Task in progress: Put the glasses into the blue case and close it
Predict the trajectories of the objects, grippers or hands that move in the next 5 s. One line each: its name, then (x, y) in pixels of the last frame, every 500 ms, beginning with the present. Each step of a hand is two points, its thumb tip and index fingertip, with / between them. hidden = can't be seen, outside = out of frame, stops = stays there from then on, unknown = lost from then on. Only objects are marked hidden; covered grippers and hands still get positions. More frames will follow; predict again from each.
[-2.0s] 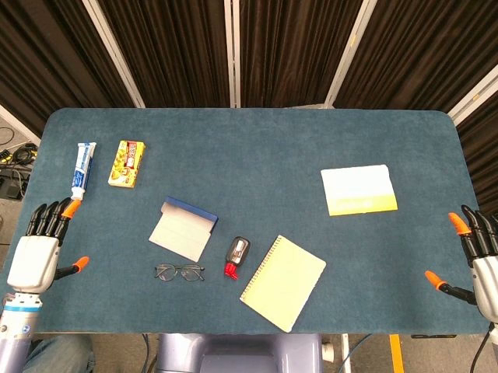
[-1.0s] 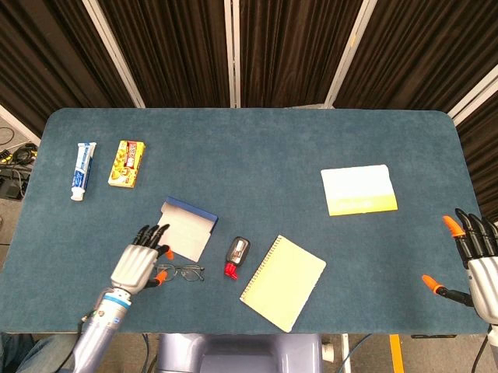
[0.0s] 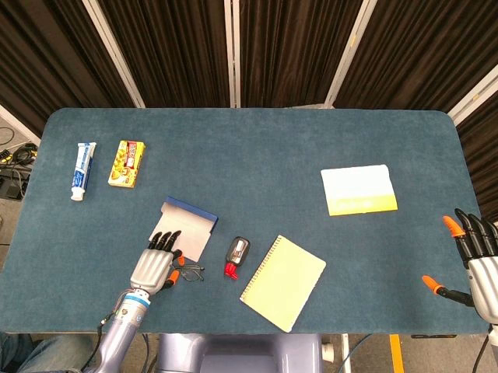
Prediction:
thin-framed glasses: (180, 273) (179, 274) (174, 256) (179, 228) (181, 223) (188, 224) (188, 224) (190, 221) (191, 218) (185, 217) (185, 217)
left robot hand: (177, 271)/(182, 264) (179, 271)/(181, 270) (175, 256)/(177, 255) (179, 227)/(182, 226) (180, 224)/(185, 215) (177, 235)/(195, 189) (183, 231)/(202, 186) (190, 225)/(208, 180) (191, 217)/(210, 173) (181, 213)/(201, 169) (177, 223)/(195, 176)
right robot hand: (423, 277)/(444, 217) (423, 276)/(444, 217) (422, 277)/(441, 217) (422, 274)/(441, 215) (424, 270)/(445, 212) stops

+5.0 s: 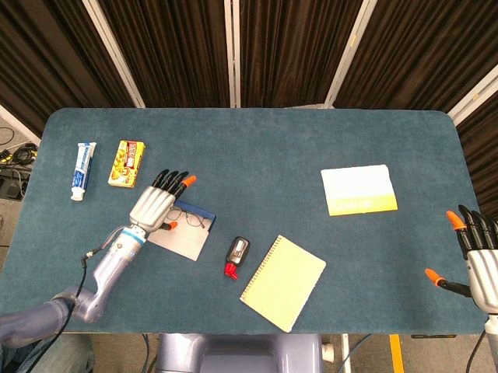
thin-framed glasses: (185, 217) (185, 217) (185, 217) (185, 217) (185, 217) (186, 215) (187, 212) (185, 215) (175, 235) hidden hidden
blue glasses case: (182, 228) (182, 228) (182, 228) (182, 228) (182, 228) (183, 225) (186, 218) (184, 221) (175, 237) (173, 248) (173, 250)
left robot hand: (177, 223)/(195, 176) (167, 245)/(177, 224) (168, 251)/(176, 236) (170, 252)/(179, 237) (171, 251)/(179, 237) (171, 246)/(179, 235) (171, 234)/(179, 229) (171, 235)/(176, 233) (157, 242)/(162, 242) (162, 246)/(167, 245) (164, 248)/(177, 211)

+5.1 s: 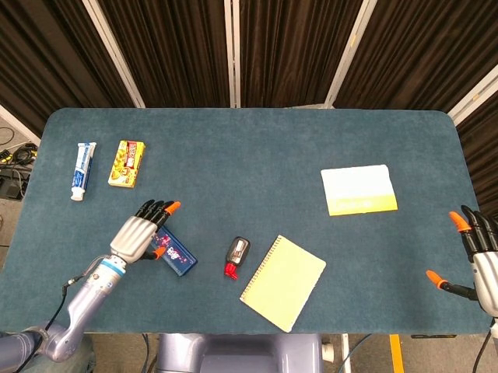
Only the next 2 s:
left robot hand: (165, 248)/(180, 203) (160, 258)/(185, 216) (163, 260)/(191, 220) (165, 258)/(182, 234) (165, 257)/(188, 222)

